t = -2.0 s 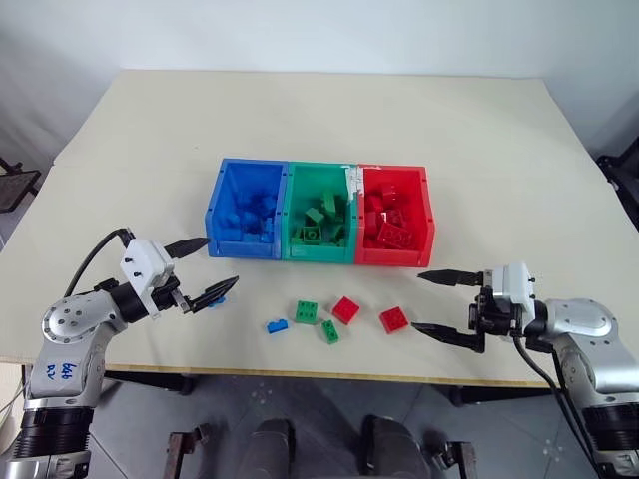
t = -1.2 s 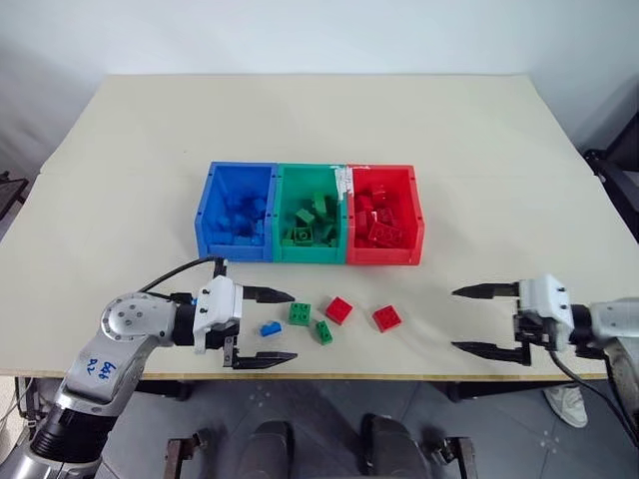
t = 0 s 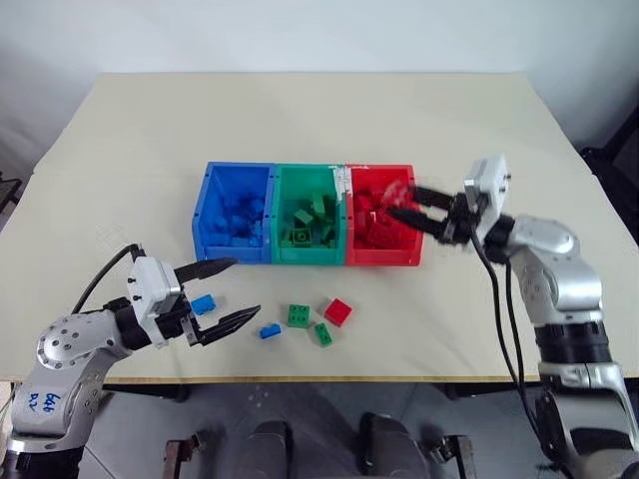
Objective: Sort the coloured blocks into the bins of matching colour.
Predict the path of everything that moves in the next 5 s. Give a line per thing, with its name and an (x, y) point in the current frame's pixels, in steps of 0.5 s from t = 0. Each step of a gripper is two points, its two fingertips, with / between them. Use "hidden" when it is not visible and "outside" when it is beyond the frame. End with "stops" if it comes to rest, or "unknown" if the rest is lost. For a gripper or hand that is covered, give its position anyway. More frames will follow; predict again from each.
red square block: (395, 194) (383, 207) (383, 209) (383, 209) (380, 210) (380, 209) (375, 211) (379, 212) (384, 212) (382, 213) hidden
red square block: (337, 312) (339, 313) (339, 313) (339, 313) (336, 309) (363, 227) (373, 197) (376, 205) (381, 205) (379, 205) hidden
small green block: (323, 334) (326, 335) (324, 335) (324, 335) (323, 335) (323, 334) (319, 336) (321, 335) (325, 335) (323, 335) (307, 255)
left gripper: (238, 260)/(261, 306) (221, 265)/(245, 309) (276, 273)/(288, 325) (235, 292)/(248, 342) (230, 302)/(247, 353) (237, 272)/(261, 320) (254, 250)/(278, 296) (280, 266)/(293, 318) (228, 305)/(244, 352) (235, 318)/(251, 370) (216, 300)/(241, 347)
right gripper: (407, 191)/(386, 210) (396, 173)/(376, 209) (433, 273)/(430, 321) (359, 284)/(365, 332) (326, 289)/(332, 325) (374, 216)/(353, 243) (383, 161)/(360, 195) (443, 264)/(436, 309) (348, 306)/(351, 358) (314, 318)/(316, 354) (310, 244)/(296, 273)

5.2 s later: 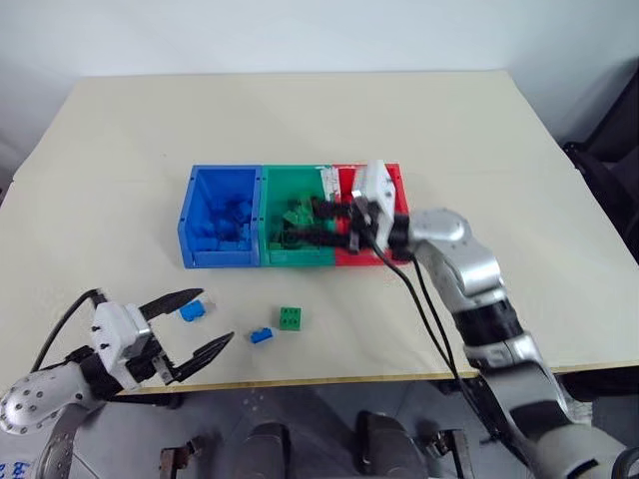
small green block: (299, 216) (302, 198) (305, 203) (305, 203) (304, 203) (302, 203) (299, 203) (300, 204) (309, 203) stops
green square block: (290, 318) (290, 319) (291, 318) (290, 318) (292, 306) (289, 264) (278, 215) (274, 214) (283, 213) stops
small blue block: (261, 335) (260, 336) (262, 335) (261, 335) (261, 335) (259, 337) (257, 339) (258, 338) (264, 335) (260, 305) (238, 243)
left gripper: (204, 290)/(235, 333) (219, 280)/(246, 323) (254, 264)/(274, 310) (209, 290)/(231, 334) (193, 301)/(219, 344) (182, 302)/(213, 343) (157, 299)/(192, 336) (177, 301)/(205, 340) (244, 308)/(259, 345) (253, 293)/(264, 311) (235, 234)/(250, 245)
right gripper: (310, 207)/(288, 234) (349, 210)/(338, 243) (412, 243)/(404, 290) (328, 289)/(327, 337) (300, 290)/(296, 324) (297, 243)/(286, 268) (327, 211)/(319, 248) (379, 269)/(385, 320) (389, 290)/(398, 342) (392, 287)/(395, 340) (404, 260)/(393, 307)

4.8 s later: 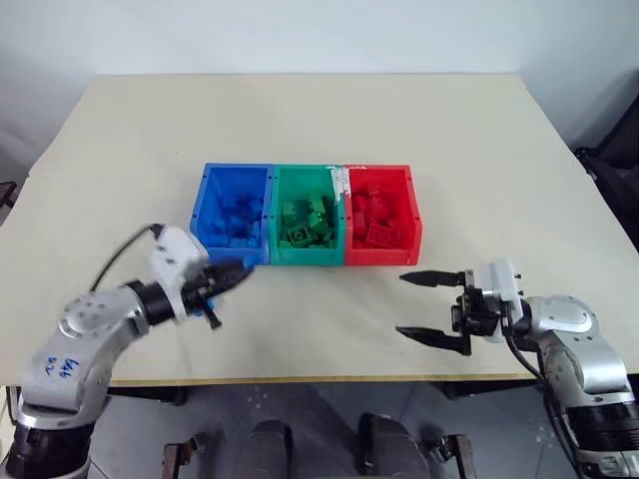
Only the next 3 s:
small blue block: (246, 263) (228, 213) (222, 219) (222, 219) (224, 218) (227, 218) (222, 219)
larger blue block: (202, 306) (198, 308) (192, 311) (193, 311) (196, 303) (216, 255) (232, 213)
left gripper: (243, 261)/(252, 269) (225, 193)/(248, 209) (103, 271)/(145, 300) (160, 294)/(191, 327) (190, 295)/(207, 317) (208, 252)/(226, 264) (224, 205)/(242, 221)
right gripper: (399, 276)/(395, 327) (410, 235)/(388, 277) (372, 258)/(371, 313) (371, 268)/(376, 322) (375, 275)/(378, 329) (392, 258)/(384, 309) (424, 218)/(396, 259)

